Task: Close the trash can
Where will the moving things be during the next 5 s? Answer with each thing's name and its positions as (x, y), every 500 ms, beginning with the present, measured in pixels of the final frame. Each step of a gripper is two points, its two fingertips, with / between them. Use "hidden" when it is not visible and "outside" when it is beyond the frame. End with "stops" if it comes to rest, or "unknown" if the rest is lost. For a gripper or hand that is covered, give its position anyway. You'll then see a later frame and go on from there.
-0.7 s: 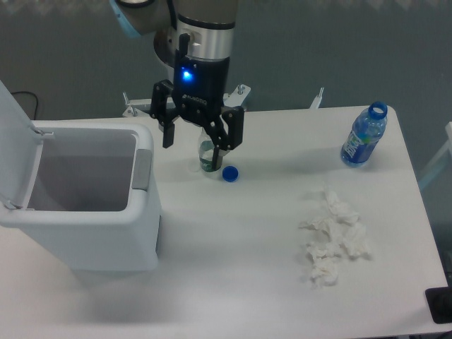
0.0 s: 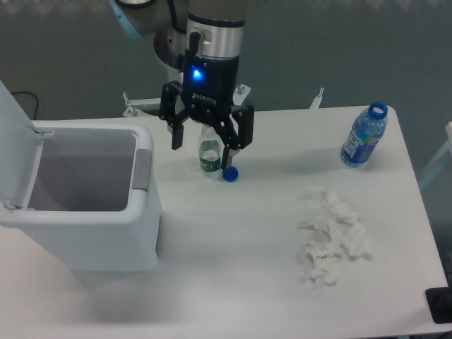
white trash can lid: (6, 143) (6, 143) (6, 143) (6, 143) (6, 143) (6, 143) (6, 143) (7, 142) (11, 141) (20, 140) (41, 147)
gripper: (222, 165)/(177, 147) (214, 156)/(163, 141) (155, 121)/(100, 105) (70, 86)/(8, 57) outside outside outside outside outside outside (31, 142)/outside

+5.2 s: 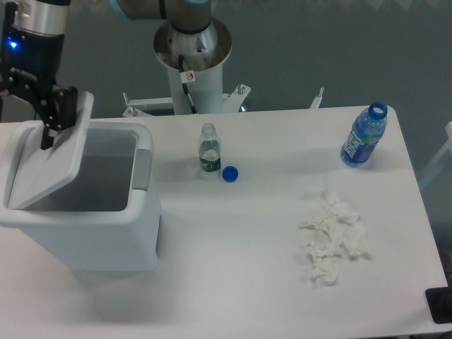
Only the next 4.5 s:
white trash can lid: (51, 150) (62, 161) (67, 165) (69, 167) stops
gripper: (46, 146)/outside (76, 156)/(26, 135) (95, 160)/(46, 141) (108, 164)/(60, 146) (113, 166)/(65, 149) (116, 175)/(69, 157) (120, 180)/(73, 162) (121, 176)/(74, 158) (176, 159)/(123, 149) (286, 163)/(240, 153)

